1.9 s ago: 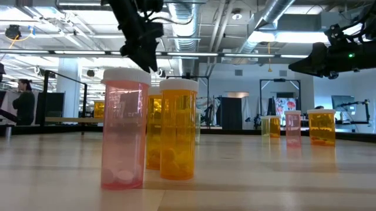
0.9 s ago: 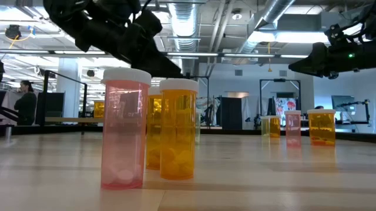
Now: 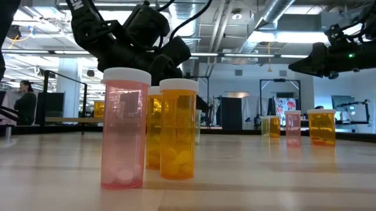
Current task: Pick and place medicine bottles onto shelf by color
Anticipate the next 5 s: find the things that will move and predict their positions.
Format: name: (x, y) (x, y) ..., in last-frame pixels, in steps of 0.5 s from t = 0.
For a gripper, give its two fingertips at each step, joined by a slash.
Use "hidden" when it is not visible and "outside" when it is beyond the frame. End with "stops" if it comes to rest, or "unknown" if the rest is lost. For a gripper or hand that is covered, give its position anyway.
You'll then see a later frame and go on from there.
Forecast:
pale green pill bottle: (193, 127) (193, 127) (193, 127) (193, 127) (193, 127) (193, 127) (193, 127) (200, 121) (206, 114) (210, 110) hidden
robot's left gripper: (206, 112)/(206, 110) (203, 115)/(203, 115) (199, 116)/(199, 117) (200, 105)/(199, 105) (200, 105)/(200, 105) (198, 109)/(199, 108) (199, 117)/(201, 117) (199, 117)/(200, 118) (208, 108)/(209, 108) (206, 79)/(208, 78) (150, 76)/(153, 76)

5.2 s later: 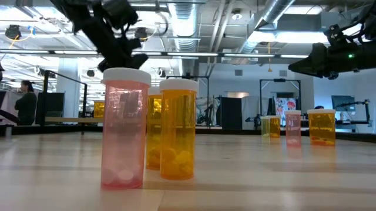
robot's left gripper: (134, 89)/(138, 89) (117, 105)/(122, 105) (113, 105)/(118, 105) (113, 104)/(119, 104) (116, 105)/(122, 106) (115, 106)/(121, 107) (112, 110)/(119, 110) (113, 102)/(124, 102) (121, 80)/(131, 78) (146, 63)/(152, 59) (170, 60)/(171, 51)

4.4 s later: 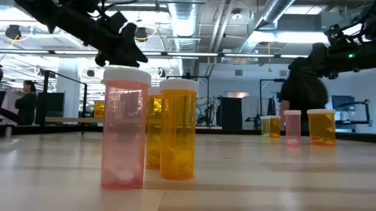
robot's left gripper: (142, 64)/(149, 60) (166, 59)/(168, 51) (189, 46)/(188, 30) (170, 26)/outside (154, 57)/(123, 43) (178, 57)/(150, 41) (172, 48)/(133, 29) (187, 74)/(148, 58) (186, 97)/(142, 84) (187, 106)/(150, 100) (177, 105)/(160, 103)

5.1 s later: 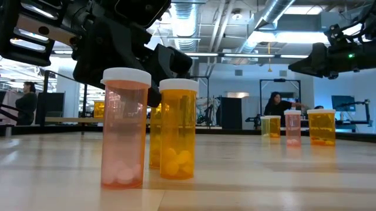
amber pill bottle: (163, 128) (176, 114) (183, 73) (166, 82) (157, 89) hidden hidden hidden hidden hidden hidden
robot's left gripper: (177, 105)/(161, 103) (190, 108)/(179, 105) (186, 63)/(180, 58) (170, 74)/(168, 72) (152, 88)/(155, 87) (140, 93)/(144, 93) (139, 105)/(144, 105) (136, 104)/(141, 104) stops

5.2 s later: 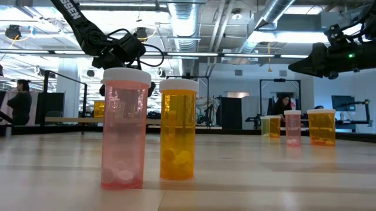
robot's left gripper: (135, 106)/(140, 106) (134, 106)/(139, 106) (134, 105)/(139, 106) (134, 105)/(140, 106) (136, 102)/(145, 103) (142, 83)/(151, 83) (164, 73)/(170, 69) (170, 76)/(171, 73) (175, 94)/(179, 96) (165, 104)/(172, 102) (171, 111)/(177, 110)

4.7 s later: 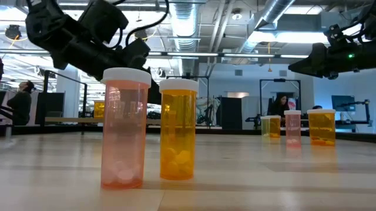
pink pill bottle: (169, 127) (169, 127) (170, 127) (170, 126) (170, 115) (169, 107) (164, 107) (158, 108) (155, 108) stops
robot's left gripper: (165, 103)/(171, 102) (172, 119)/(179, 118) (172, 122)/(176, 121) (175, 116)/(179, 114) (168, 93)/(172, 92) (160, 98)/(164, 98) (153, 103)/(158, 102) (154, 107)/(159, 106) (160, 104)/(165, 103) (158, 106)/(164, 106) (153, 105)/(159, 105)

